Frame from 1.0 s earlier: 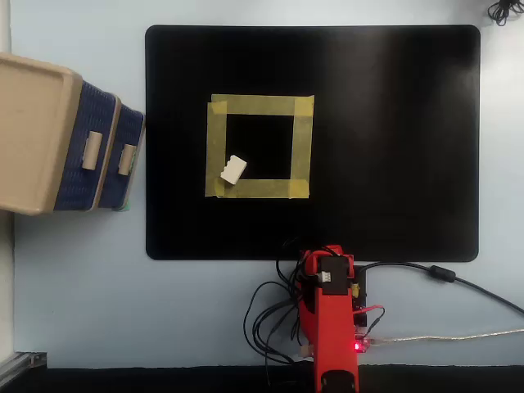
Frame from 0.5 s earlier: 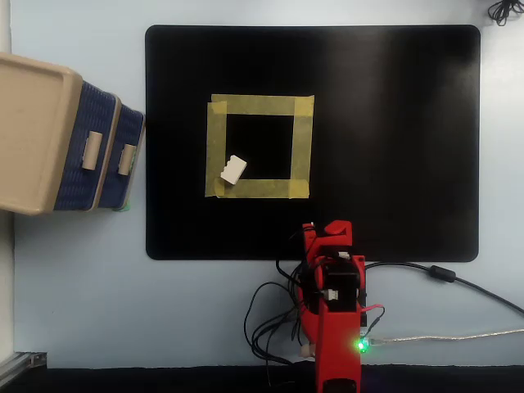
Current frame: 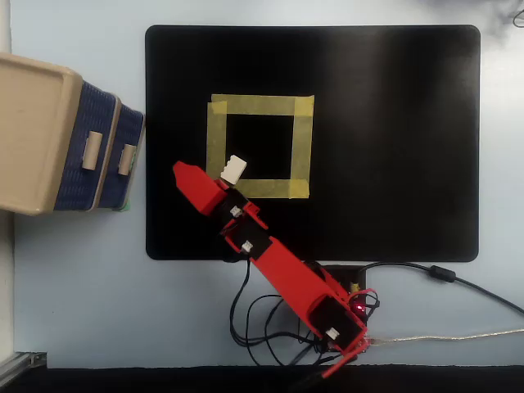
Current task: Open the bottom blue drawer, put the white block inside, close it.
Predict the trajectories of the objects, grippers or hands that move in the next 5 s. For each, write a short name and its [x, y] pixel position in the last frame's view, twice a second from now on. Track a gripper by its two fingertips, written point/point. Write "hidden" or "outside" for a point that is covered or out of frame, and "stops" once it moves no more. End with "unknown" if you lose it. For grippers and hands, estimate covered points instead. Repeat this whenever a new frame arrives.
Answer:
white block: [233, 170] [233, 170] [233, 170] [233, 170] [233, 170] [233, 170] hidden hidden hidden [131, 180] [149, 163]
blue drawer with beige handle: [87, 150] [87, 150] [87, 150] [87, 150] [148, 165] stops
red robot gripper: [175, 164]/[182, 169] [147, 156]/[154, 159] [120, 163]/[138, 161] [116, 160]/[129, 161] [185, 176]/[194, 178] [206, 177]/[212, 180] [219, 176]/[232, 171] [227, 174]/[242, 165] [206, 180]/[223, 171] [117, 182]/[144, 179] [155, 166]/[177, 165]

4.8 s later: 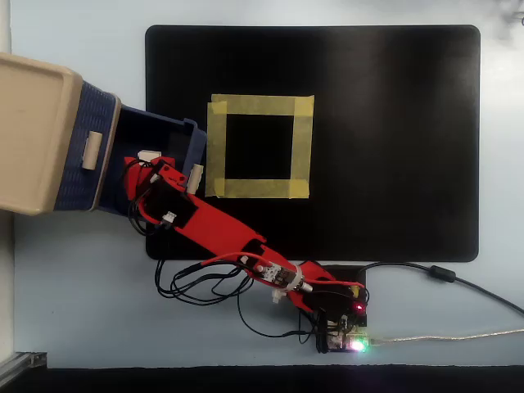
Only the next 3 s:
white block: [149, 161] [148, 167] [112, 162] hidden hidden hidden hidden
blue drawer with beige handle: [151, 167] [151, 167] [115, 157] [91, 151] stops
red robot gripper: [134, 161]/[162, 161] [187, 174]/[198, 171] [157, 169]/[166, 166] [142, 170]/[150, 166] [269, 204]/[277, 202] [312, 235]/[319, 234] [323, 257]/[329, 257]

